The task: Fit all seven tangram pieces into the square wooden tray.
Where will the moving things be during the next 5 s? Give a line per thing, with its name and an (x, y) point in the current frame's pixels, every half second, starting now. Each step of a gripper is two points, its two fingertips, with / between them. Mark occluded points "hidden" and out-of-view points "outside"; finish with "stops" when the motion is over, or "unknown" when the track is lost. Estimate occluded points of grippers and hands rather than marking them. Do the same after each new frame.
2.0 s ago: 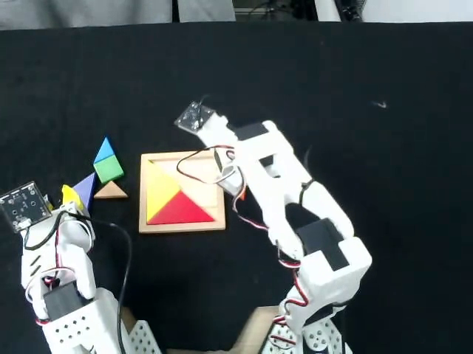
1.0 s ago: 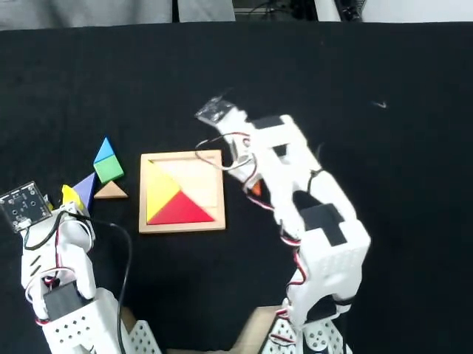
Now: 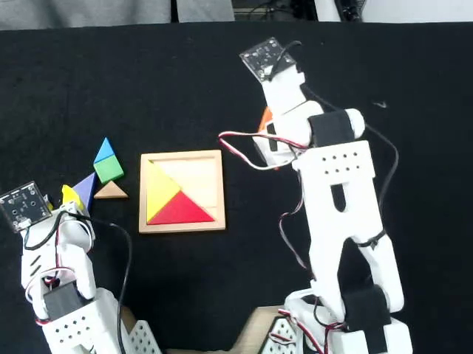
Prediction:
orange parallelogram: (272, 139) (292, 163) hidden hidden hidden hidden (307, 175) (312, 171) (315, 170) (315, 170) (297, 171)
right gripper: (265, 144)/(282, 137) (270, 152)/(295, 143) (277, 165)/(303, 153) (286, 182)/(309, 165) (292, 192)/(312, 172) (295, 191)/(313, 172) (302, 184)/(316, 168) (308, 179)/(320, 164) (310, 177)/(322, 162) (310, 177)/(321, 163) (291, 177)/(304, 165)

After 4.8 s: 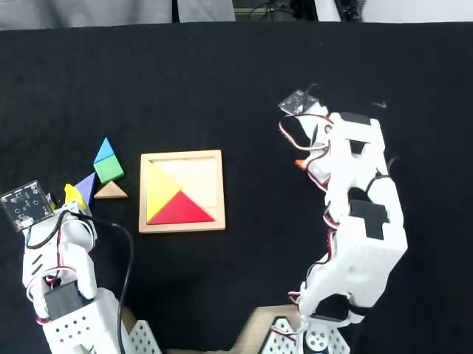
orange parallelogram: (314, 171) (270, 172) (231, 179) (210, 194) (209, 199) stops
left gripper: (49, 193)/(67, 184) (49, 193)/(67, 184) (49, 193)/(67, 184) (49, 193)/(67, 184) (49, 193)/(67, 184) (49, 193)/(67, 184) (49, 193)/(67, 184) (49, 193)/(67, 184) (57, 191)/(73, 183) (69, 188)/(84, 182) (65, 183)/(85, 176)
right gripper: (310, 178)/(321, 164) (263, 176)/(279, 167) (222, 181)/(240, 176) (201, 194)/(219, 191) (199, 197)/(218, 196) (197, 196)/(218, 195) (205, 187)/(227, 186) (210, 185)/(230, 182) (221, 182)/(241, 181) (240, 176)/(262, 178) (246, 174)/(269, 178)

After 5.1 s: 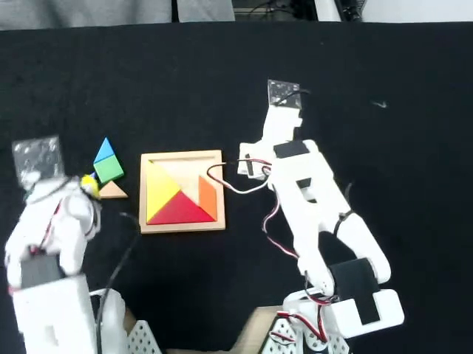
small tan triangle: (111, 192) (111, 192) (111, 192) (111, 192) (111, 192) (111, 192) hidden hidden hidden hidden (106, 201)
left gripper: (64, 181)/(86, 174) (78, 170)/(109, 158) (89, 179)/(121, 168) (93, 181)/(128, 175) (95, 180)/(126, 196) (98, 180)/(118, 212) (102, 181)/(117, 216) (102, 184)/(117, 220) (101, 186)/(118, 219) (97, 182)/(119, 204) (91, 181)/(121, 194)

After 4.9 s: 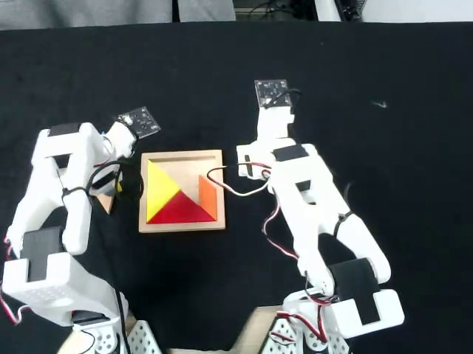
small tan triangle: (106, 201) (106, 201) (108, 202) (108, 202) (107, 202) (106, 202) (100, 198) (133, 192) (190, 189) stops
left gripper: (94, 179)/(120, 194) (84, 187)/(123, 195) (93, 198)/(132, 203) (91, 201)/(128, 203) (90, 202)/(123, 202) (91, 203)/(117, 203) (85, 199)/(111, 198) (120, 190)/(143, 189) (173, 186)/(197, 185) (176, 185)/(204, 182) (165, 182)/(201, 180)
right gripper: (247, 178)/(270, 178) (247, 178)/(270, 178) (247, 178)/(270, 178) (247, 178)/(270, 178) (247, 178)/(270, 178) (247, 178)/(270, 178) (247, 178)/(270, 178) (256, 175)/(279, 176) (284, 164)/(307, 167) stops

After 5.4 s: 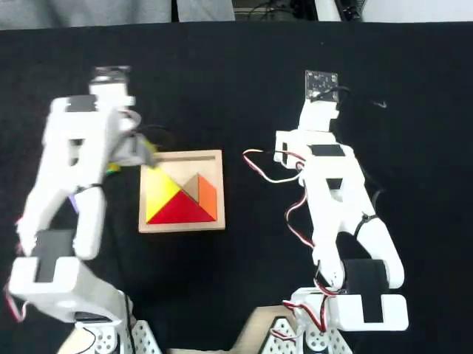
left gripper: (114, 170)/(156, 163) (71, 176)/(113, 167) (88, 179)/(126, 161) (89, 174)/(125, 158) (91, 169)/(123, 154) (92, 164)/(121, 150) (88, 168)/(114, 155) (84, 171)/(107, 159) (88, 171)/(118, 158) (90, 170)/(126, 157) (92, 167)/(126, 159)
right gripper: (284, 164)/(307, 167) (277, 167)/(300, 169) (271, 170)/(294, 170) stops

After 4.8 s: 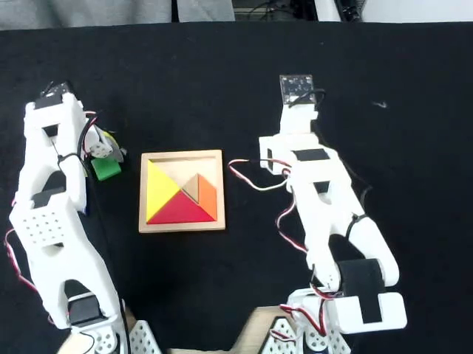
green square: (106, 167) (115, 162) (123, 157) (131, 153) (131, 153) (134, 150) (162, 150) (181, 174) stops
left gripper: (87, 168)/(123, 160) (99, 165)/(130, 157) (111, 161)/(137, 154) (123, 158)/(145, 151) (123, 158)/(143, 151) (127, 154)/(142, 150) (155, 147)/(171, 155) (173, 169)/(190, 180) (174, 169)/(191, 180) (174, 169)/(193, 180) (175, 169)/(196, 181)

